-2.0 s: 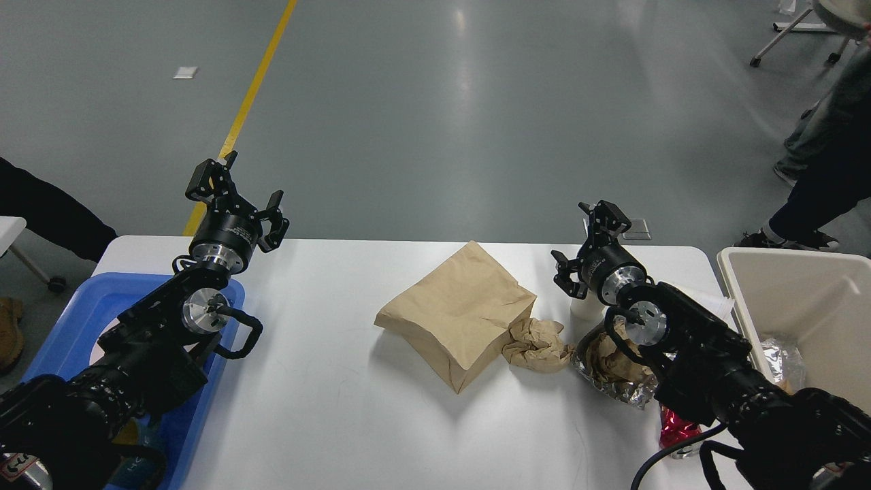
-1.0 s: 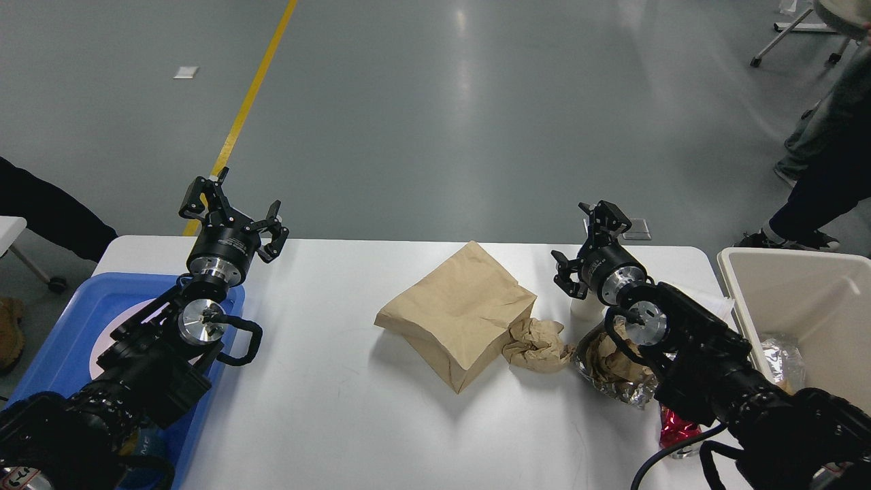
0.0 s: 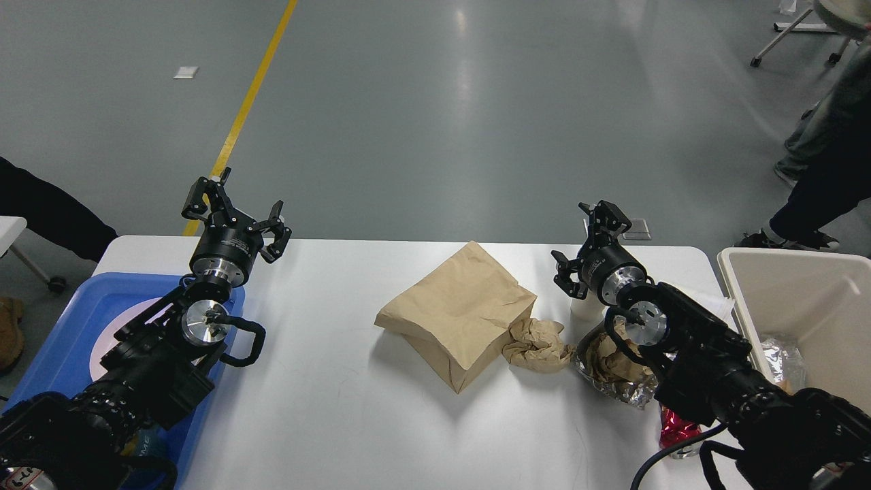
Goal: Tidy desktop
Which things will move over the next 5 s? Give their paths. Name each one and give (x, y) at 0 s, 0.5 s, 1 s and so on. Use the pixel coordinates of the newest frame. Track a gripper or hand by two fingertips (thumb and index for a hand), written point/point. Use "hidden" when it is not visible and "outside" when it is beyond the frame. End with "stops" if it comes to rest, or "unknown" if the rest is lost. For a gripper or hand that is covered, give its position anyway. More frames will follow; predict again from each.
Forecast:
robot's right gripper: (579, 204)/(555, 248) (579, 204)/(555, 248) (579, 204)/(554, 248) (584, 145)/(557, 191) (581, 127)/(553, 174) (583, 125)/(556, 173) (616, 76)/(584, 127) outside/(683, 50) (638, 4)/(692, 27) (590, 157)/(662, 141) (545, 168)/(616, 138)

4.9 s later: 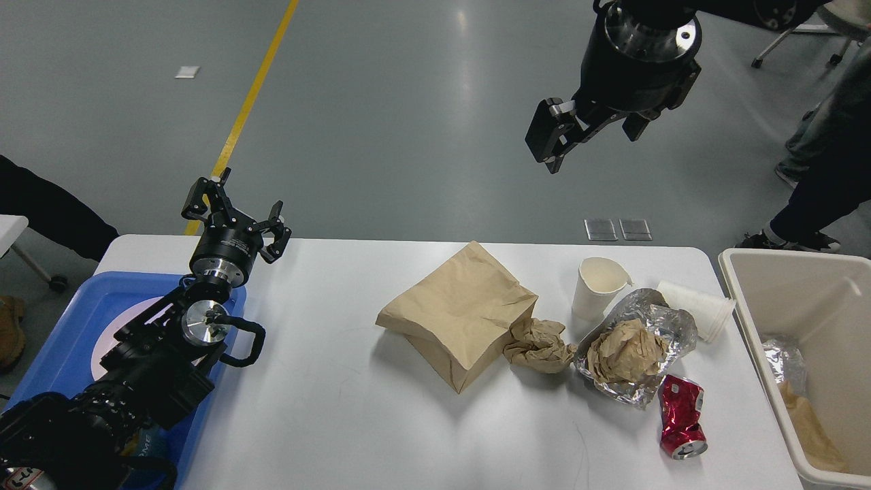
robot's right gripper: (551, 163)/(623, 133) (556, 203)/(626, 175) (588, 248)/(659, 222) (612, 236)/(688, 231) (657, 256)/(736, 261) (646, 220)/(713, 238) (621, 308)/(689, 342) (515, 276)/(566, 309) (487, 298)/(531, 330) (481, 319)/(521, 341) (473, 338)/(473, 338)

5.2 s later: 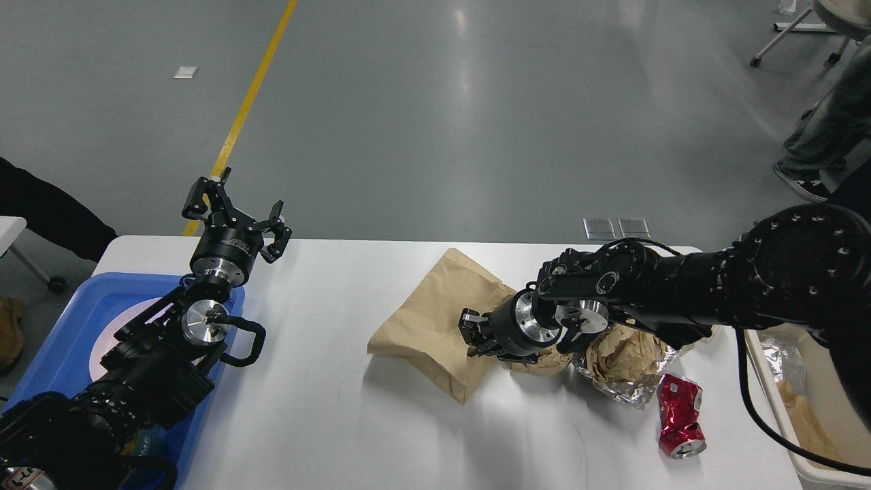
brown paper bag: (445, 324) (435, 307) (523, 241) (721, 243) (857, 269) (833, 356) (822, 407) stops
robot's right gripper: (467, 348)/(467, 348) (450, 324)/(450, 324) (514, 173)/(514, 173) (723, 80)/(723, 80) outside outside (812, 429)/outside (849, 402)/outside (775, 175)/(858, 182) (546, 123)/(623, 100) (633, 189)/(705, 176)

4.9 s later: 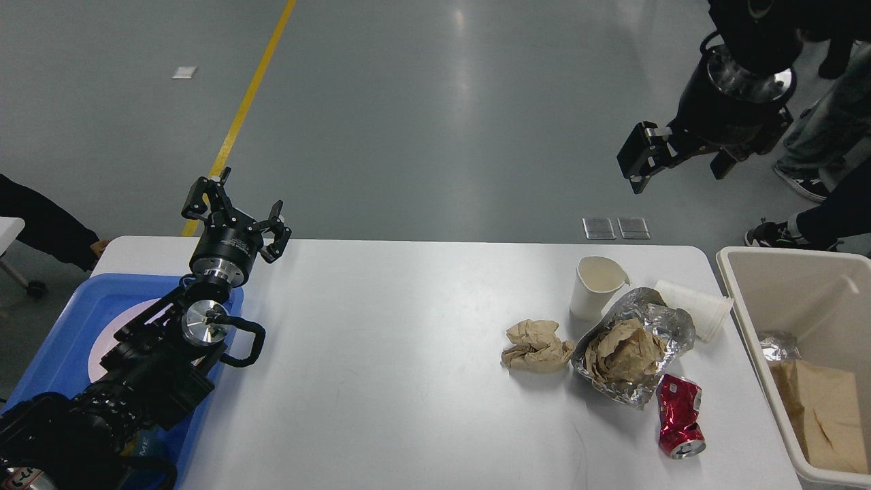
white paper cup: (597, 289) (597, 289) (597, 289) (596, 290) (586, 297) (583, 259) (613, 125) (715, 98) hidden (839, 342) (806, 342)
robot's right gripper: (619, 173)/(694, 158) (608, 229)/(668, 222) (592, 265)/(634, 260) (603, 278)/(626, 277) (602, 297)/(602, 297) (597, 268)/(597, 268) (639, 109)/(639, 109) (736, 70)/(736, 70) outside outside (826, 316)/outside

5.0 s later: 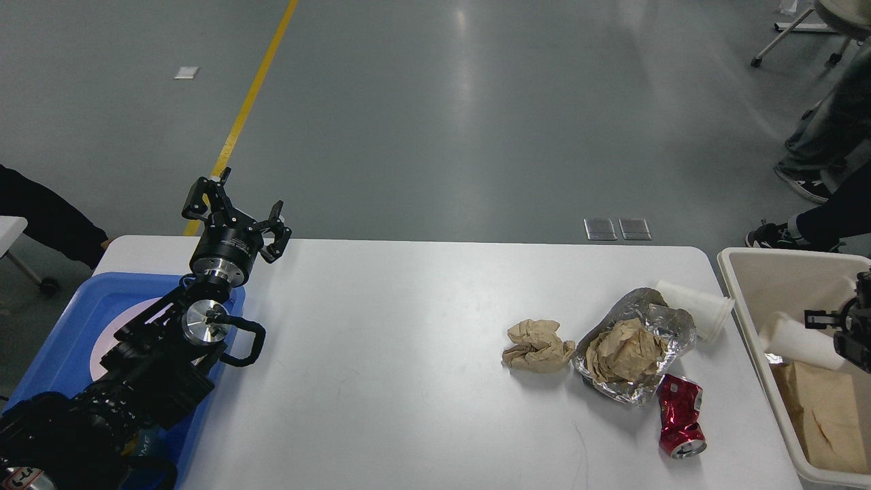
human hand on the left: outside outside outside outside outside outside outside outside (65, 180)/(48, 201) (70, 193)/(54, 215) (73, 201)/(58, 223)
human hand on the right: outside outside outside outside outside outside outside (13, 133)/(20, 143) (66, 135)/(76, 142) (91, 145)/(101, 150) (93, 148)/(103, 152)
robot's right gripper: (828, 316)/outside (827, 280)/outside (750, 138)/(835, 134) (667, 107)/(750, 89) (668, 122)/(749, 105) (664, 171)/(741, 157) (637, 261)/(699, 255) (640, 316)/(695, 311) (646, 331)/(699, 339) (675, 346)/(675, 346) (668, 346)/(668, 346)

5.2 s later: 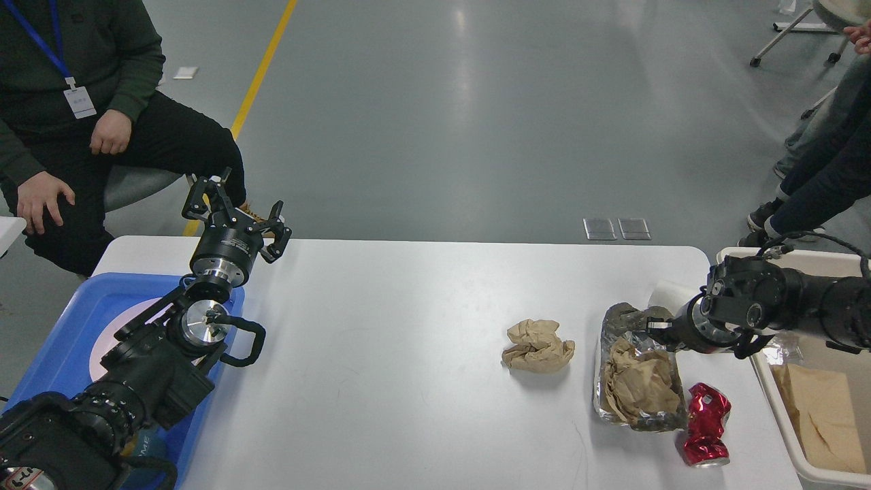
foil tray with crumpled brown paper: (638, 369) (652, 348) (700, 292) (768, 245) (838, 342) (832, 399) (824, 412) stops
human hand on the left: (74, 203)/(60, 225) (64, 194)/(51, 215) (62, 193)/(49, 214) (63, 193)/(50, 214) (47, 192)/(34, 214) outside outside outside outside outside outside
human hand on the right: (93, 148)/(102, 152) (90, 143)/(98, 147) (88, 142)/(97, 146) (91, 144)/(99, 147) (82, 146)/(90, 149) (30, 153)/(37, 158) outside outside (0, 158)/(4, 165) (1, 154)/(8, 161) (4, 147)/(14, 152)
robot's right gripper: (667, 341)/(667, 341) (671, 320)/(671, 320) (736, 216)/(736, 216) (778, 175)/(778, 175) outside (869, 382)/(869, 382) (808, 383)/outside (818, 381)/outside outside (713, 158)/(794, 134) (646, 194)/(718, 179)

